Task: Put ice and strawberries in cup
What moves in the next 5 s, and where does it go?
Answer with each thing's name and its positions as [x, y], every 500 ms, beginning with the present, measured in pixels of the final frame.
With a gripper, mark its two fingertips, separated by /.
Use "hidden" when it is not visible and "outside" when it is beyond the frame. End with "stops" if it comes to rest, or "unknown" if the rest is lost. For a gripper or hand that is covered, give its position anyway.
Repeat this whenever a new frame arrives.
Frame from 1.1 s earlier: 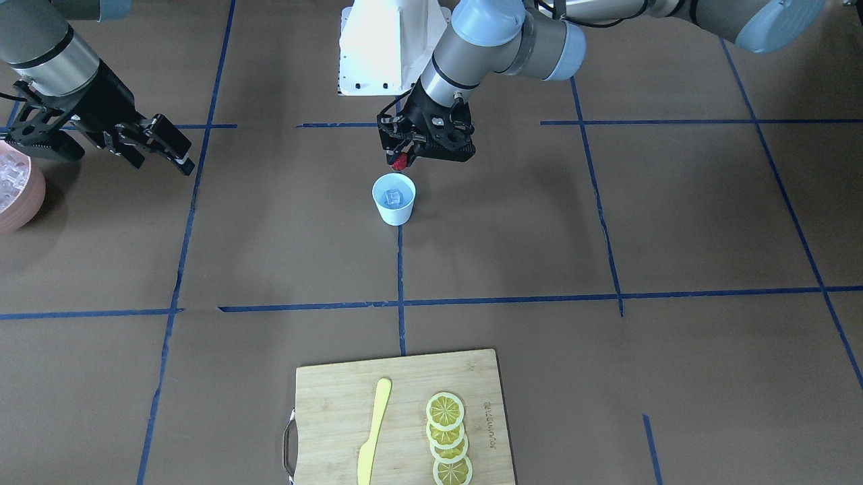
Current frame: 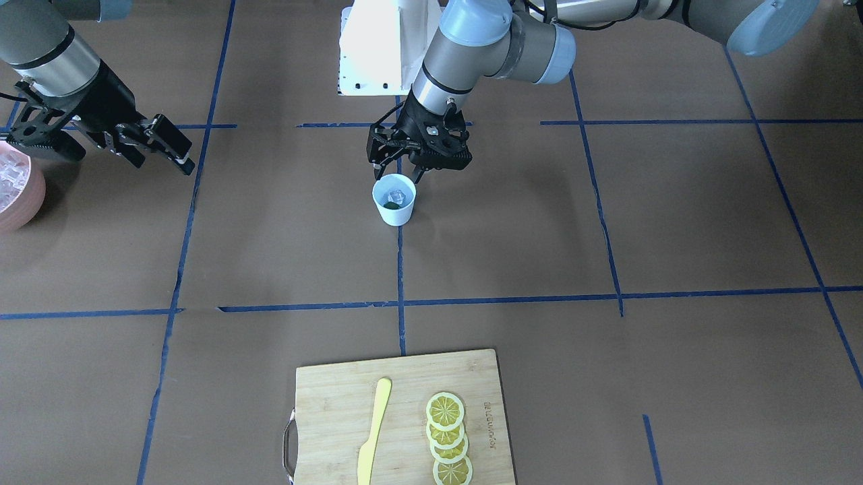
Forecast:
left gripper: [189, 171]/[139, 164] [160, 171]/[110, 164] outside outside outside outside outside outside outside outside outside
right gripper: [378, 176]/[415, 181] [401, 169]/[449, 175] outside outside outside outside outside outside outside outside outside

